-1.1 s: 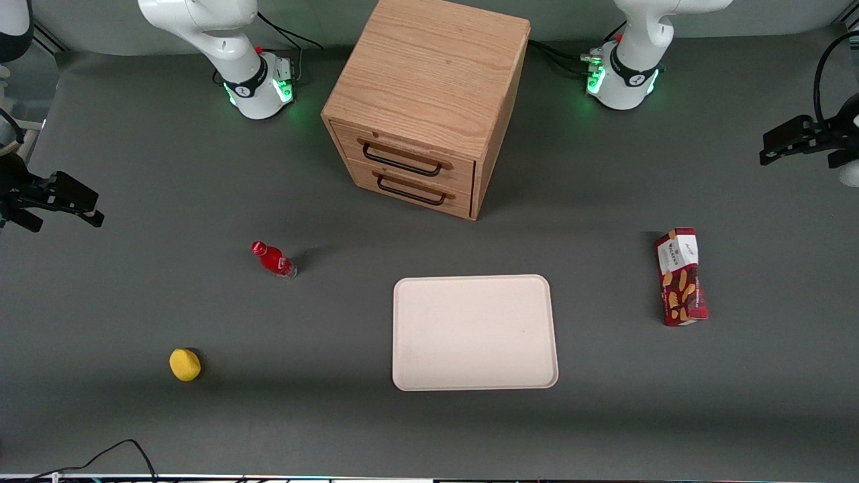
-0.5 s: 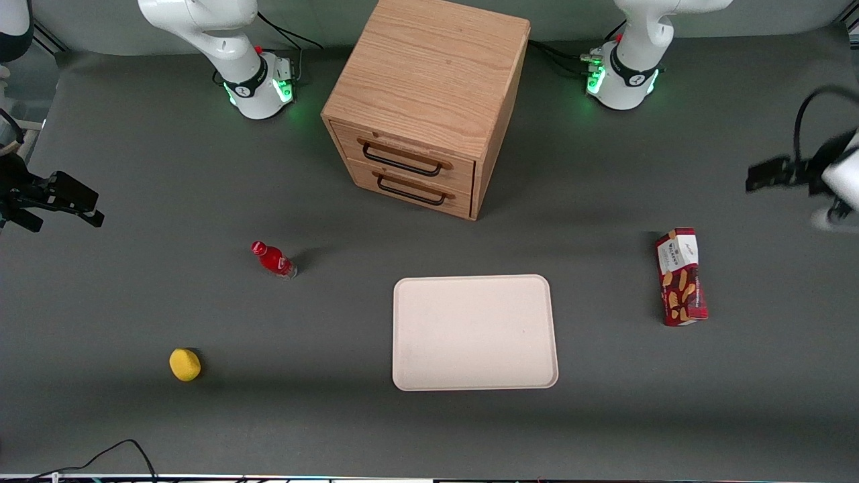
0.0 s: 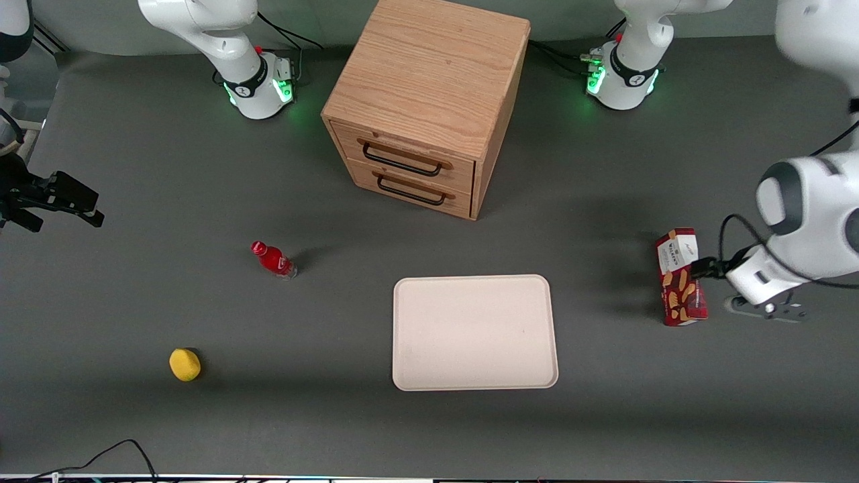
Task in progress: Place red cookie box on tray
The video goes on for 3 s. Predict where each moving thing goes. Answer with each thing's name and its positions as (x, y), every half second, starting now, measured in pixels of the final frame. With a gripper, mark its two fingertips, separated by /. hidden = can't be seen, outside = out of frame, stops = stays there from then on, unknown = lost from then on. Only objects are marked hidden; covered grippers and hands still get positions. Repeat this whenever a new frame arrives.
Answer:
red cookie box: (682, 276) (682, 276) (699, 268) (688, 259) (561, 289) (551, 311) (542, 333)
right gripper: (691, 276)/(693, 264) (677, 286)/(675, 273) (691, 277)/(690, 265) (683, 273)/(682, 259) (554, 293)/(553, 280) (561, 297)/(561, 283) (569, 300)/(570, 287)

